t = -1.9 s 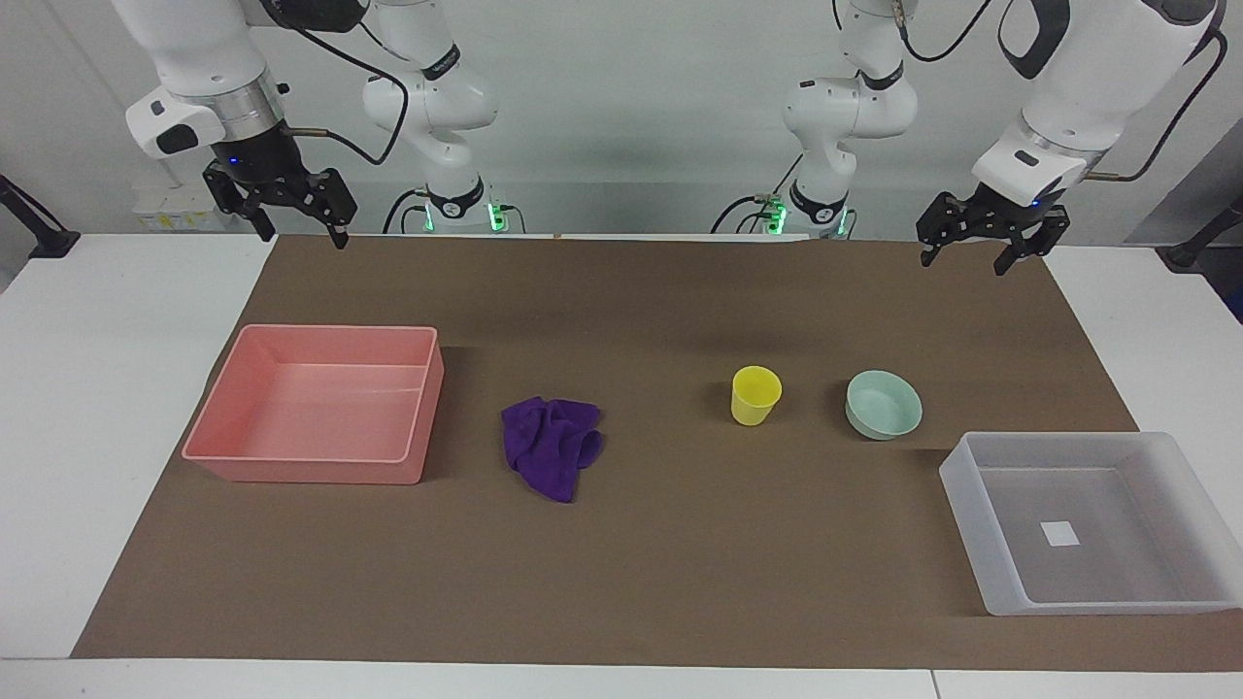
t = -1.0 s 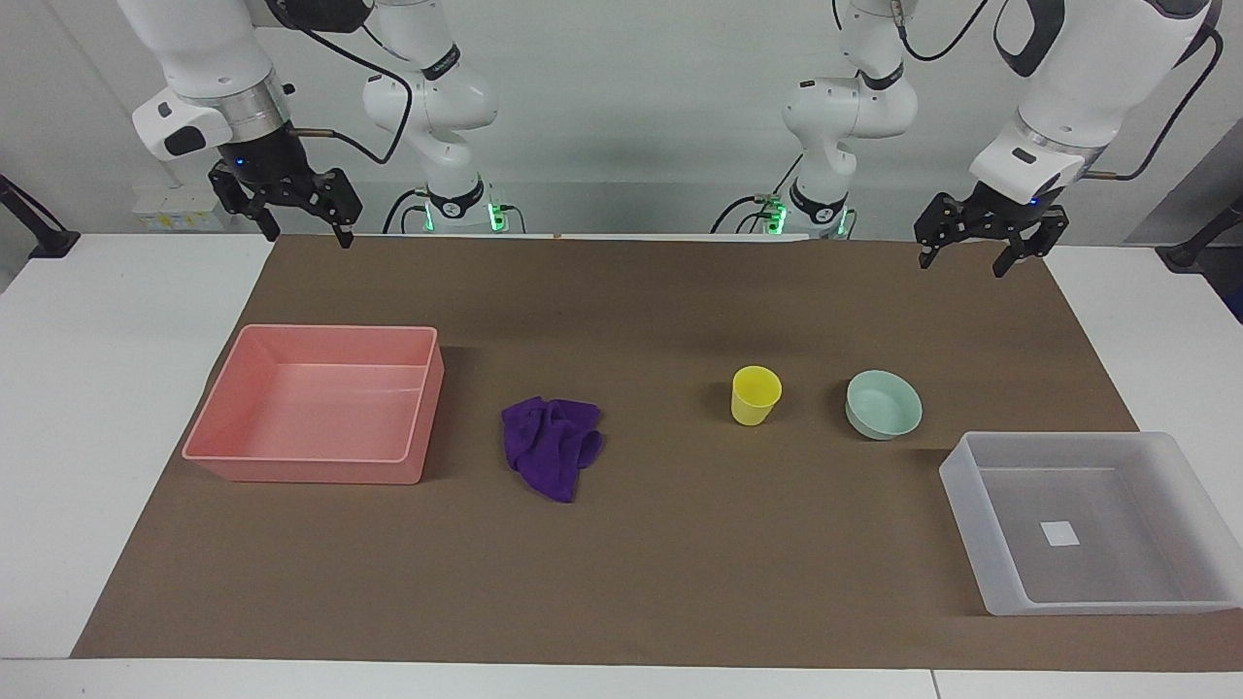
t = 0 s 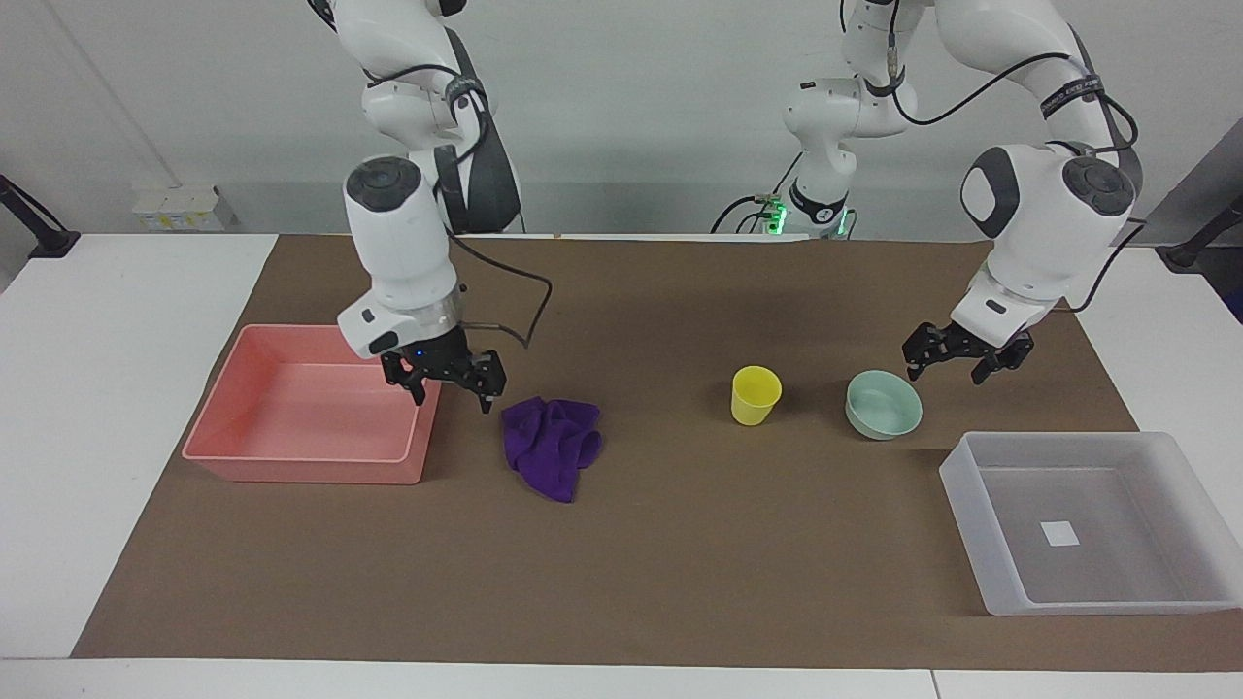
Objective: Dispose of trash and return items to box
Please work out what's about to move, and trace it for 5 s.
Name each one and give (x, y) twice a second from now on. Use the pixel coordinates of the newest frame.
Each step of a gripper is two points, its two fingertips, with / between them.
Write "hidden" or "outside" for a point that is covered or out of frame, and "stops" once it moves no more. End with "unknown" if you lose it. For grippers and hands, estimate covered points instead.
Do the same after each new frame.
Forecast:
purple cloth: (552, 443) (552, 443) (552, 443) (552, 443) (552, 450) (544, 439) (535, 426) (472, 400) (378, 362) (317, 377) (330, 395)
mint green bowl: (884, 404) (884, 404) (884, 404) (884, 404) (891, 403) (977, 435) (1057, 469) (1065, 493) (1075, 526) (1057, 519) (1057, 516)
robot's left gripper: (916, 377)/(975, 379) (896, 400)/(948, 400) (894, 415)/(938, 413) (906, 410)/(910, 410) (951, 404)/(952, 404) (1028, 432)/(1030, 432) (1117, 495)/(1118, 495) (1141, 508)/(1143, 508) (1111, 521)/(1113, 521) (1092, 507)/(1096, 506) (1083, 491)/(1133, 486)
robot's right gripper: (420, 397)/(482, 404) (500, 438)/(556, 446) (511, 445)/(565, 452) (523, 441)/(576, 446) (529, 445)/(570, 449) (543, 444)/(548, 445) (515, 417)/(520, 417) (478, 360)/(484, 361) (367, 356)/(372, 356) (284, 381)/(289, 381) (316, 396)/(321, 397)

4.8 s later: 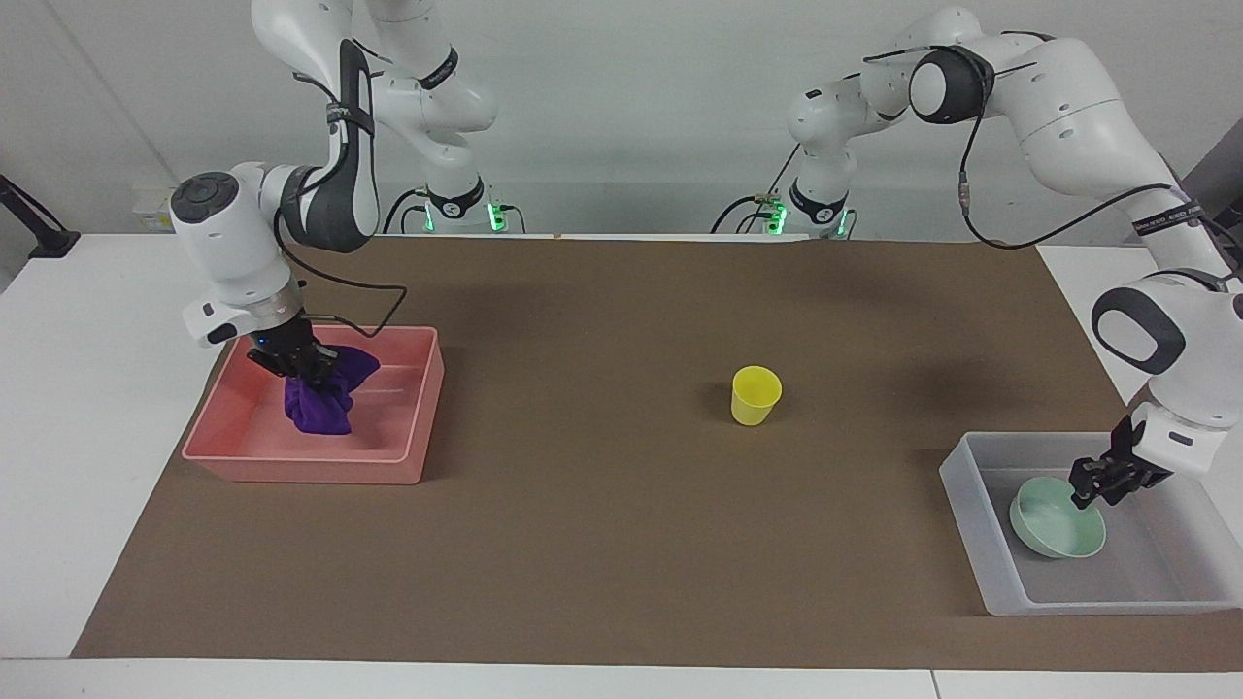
purple cloth: (326, 388) (336, 406) stops
yellow cup: (755, 394) (755, 394) (755, 394) (755, 394) (755, 394) (755, 394) (755, 394) (778, 390) (853, 390) (959, 407) (1027, 428)
robot's left gripper: (1085, 500)/(1116, 496) (1033, 458)/(1101, 461) (900, 411)/(965, 419) (822, 413)/(883, 424) (773, 389)/(830, 400) (762, 388)/(814, 395) (769, 397)/(777, 397) (792, 392)/(794, 392) (866, 388)/(868, 388) (981, 403)/(983, 403) (1071, 427)/(1073, 427)
robot's right gripper: (312, 391)/(317, 392) (320, 406)/(331, 407) (294, 391)/(348, 398) (323, 371)/(379, 383) (311, 319)/(371, 333) (290, 254)/(354, 269) (294, 243)/(359, 256) stops

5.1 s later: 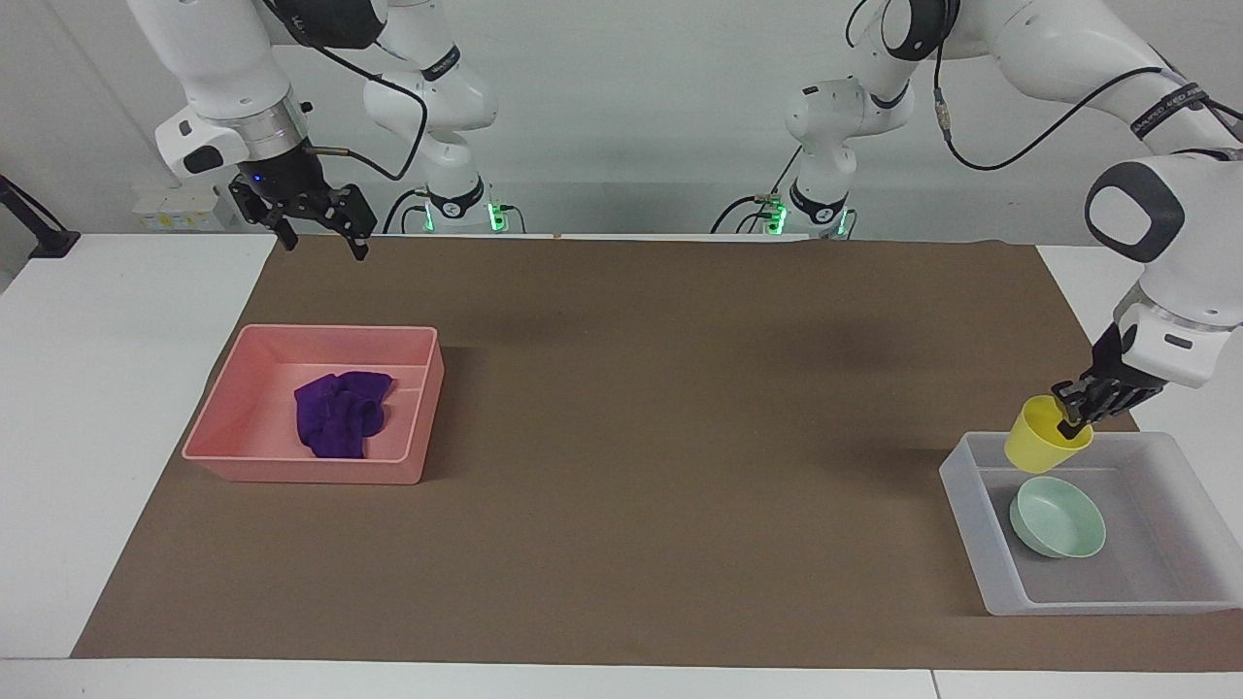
yellow cup: (1045, 435) (1072, 468) (1073, 478) (1066, 497) (1059, 507) stops
robot's left gripper: (1074, 433)/(1076, 432) (1097, 468)/(1099, 467) (1095, 485)/(1096, 485) (1086, 496)/(1088, 495) (1071, 496)/(1107, 488) (1017, 438)/(1081, 439) (957, 354)/(1026, 361) (947, 304)/(1015, 312) (947, 299)/(1015, 307) (924, 276)/(994, 285) unknown

